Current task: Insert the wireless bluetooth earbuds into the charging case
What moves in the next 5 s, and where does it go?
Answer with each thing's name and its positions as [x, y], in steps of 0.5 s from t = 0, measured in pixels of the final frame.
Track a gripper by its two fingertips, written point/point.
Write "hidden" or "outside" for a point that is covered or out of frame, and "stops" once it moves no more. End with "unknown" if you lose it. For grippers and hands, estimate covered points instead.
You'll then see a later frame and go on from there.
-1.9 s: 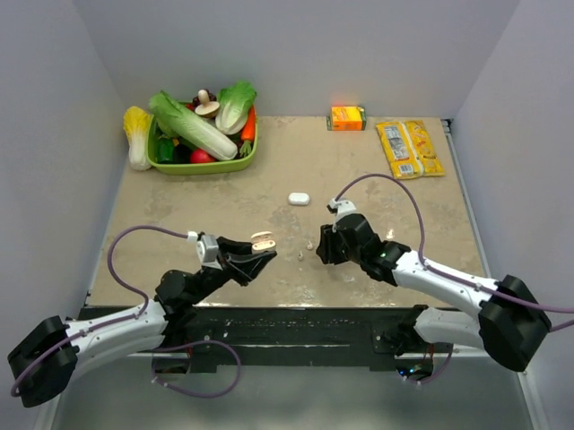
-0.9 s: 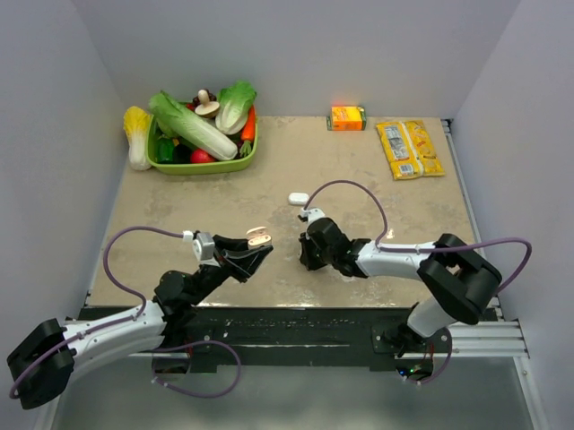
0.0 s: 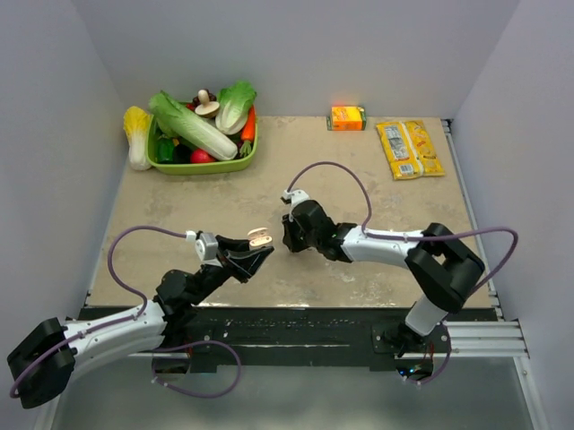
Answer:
robot's right gripper: [284, 240]/[285, 240] [299, 256]/[299, 256] [289, 247]/[289, 247] [286, 246]/[286, 246] [295, 254]/[295, 254] [292, 238]/[292, 238] [293, 232]/[301, 229] [298, 239]/[307, 236] stops

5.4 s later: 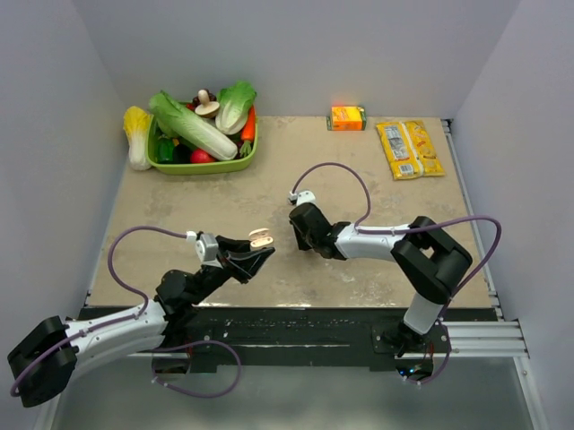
beige open charging case: [260, 238] [260, 238] [265, 235] [287, 216] [297, 208] [304, 206] stops
robot's left gripper: [269, 240]/[273, 247] [268, 240]/[272, 247] [272, 237]/[276, 243] [296, 218]/[301, 225] [306, 207]/[310, 215] [312, 204]/[317, 213] stops
robot's right gripper: [300, 238]/[303, 237] [299, 224]/[303, 223] [311, 209]/[314, 207] [319, 195]/[322, 193] [321, 194]/[323, 191] [318, 196]/[321, 193] [316, 197]/[319, 194] [315, 197]/[318, 194] [318, 195]/[321, 192] [315, 198]/[319, 194] [312, 205]/[322, 194]

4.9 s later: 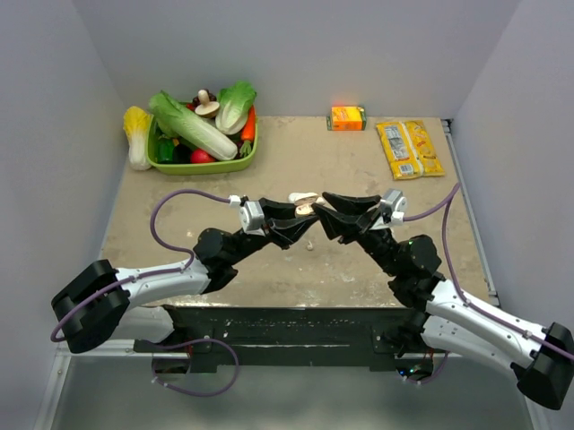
robot's right gripper: [312, 204]/[321, 194] [323, 188]/[337, 175] [335, 183]/[337, 182] [324, 194]/[337, 188] [319, 200]/[331, 193] [315, 204]/[327, 197] [316, 207]/[329, 198] [318, 204]/[333, 196] [315, 205]/[329, 197] [306, 208]/[320, 198] [302, 210]/[315, 199]

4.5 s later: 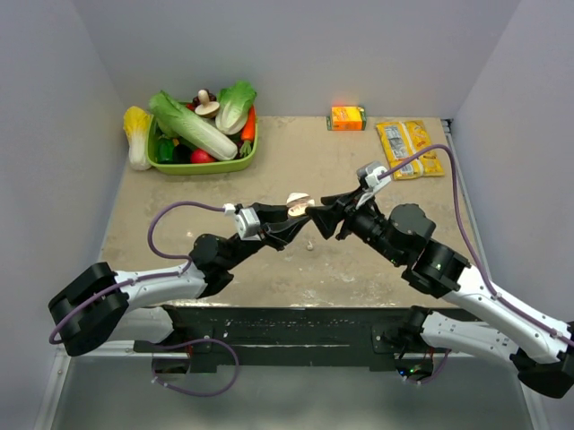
beige open charging case: [299, 207] [300, 207] [299, 207] [299, 206] [298, 205] [299, 205] [298, 204] [294, 204] [292, 204] [291, 205] [285, 210]
first beige earbud: [310, 203] [311, 203] [310, 202] [310, 202] [310, 202] [309, 202] [309, 202] [305, 202] [303, 202] [301, 203] [293, 211]
robot's left gripper: [307, 205]/[312, 213] [307, 206]/[312, 214] [307, 205]/[312, 213] [306, 204]/[312, 212] [307, 204]/[312, 212] [307, 203]/[312, 211] [307, 204]/[312, 211] [302, 204]/[307, 211] [302, 205]/[307, 213] [301, 204]/[306, 212] [288, 208]/[294, 216]
robot's right gripper: [306, 208]/[320, 198] [302, 210]/[315, 199] [303, 209]/[317, 199] [300, 210]/[313, 200] [299, 210]/[313, 200] [294, 215]/[307, 204] [301, 211]/[314, 201] [314, 204]/[330, 197] [308, 206]/[324, 198] [304, 206]/[320, 199] [319, 205]/[337, 199]

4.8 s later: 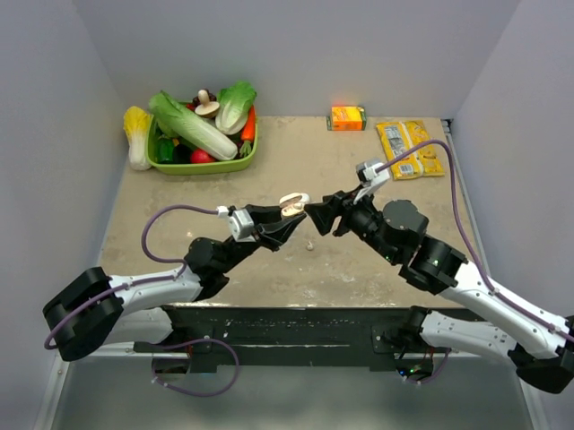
beige open charging case: [291, 205] [273, 220] [257, 233] stops
first beige earbud: [299, 206] [280, 221] [264, 233] stops
second beige earbud: [309, 245] hidden hidden [311, 238] [311, 238] [310, 234] [309, 230] [308, 229] [304, 228] hidden hidden
robot's left gripper: [299, 205]/[304, 212] [267, 225]/[272, 232] [266, 232]/[271, 239] stops
robot's right gripper: [306, 205]/[322, 197] [310, 241]/[320, 237] [307, 250]/[307, 250] [313, 242]/[313, 242] [318, 238]/[319, 238] [314, 240]/[314, 240] [314, 231]/[316, 231] [316, 228]/[317, 228] [311, 223]/[320, 222] [299, 215]/[311, 215] [295, 223]/[307, 222]

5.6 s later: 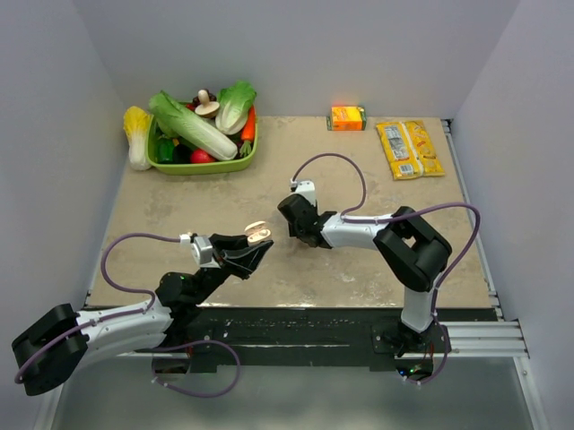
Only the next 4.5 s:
robot's right gripper: [296, 225]/[307, 224] [297, 225]/[303, 224] [299, 227]/[303, 226] [301, 232]/[305, 231] [299, 234]/[308, 232] [295, 232]/[305, 229] [297, 233]/[307, 229] [298, 234]/[308, 230] [299, 234]/[304, 232] [306, 239]/[310, 238]

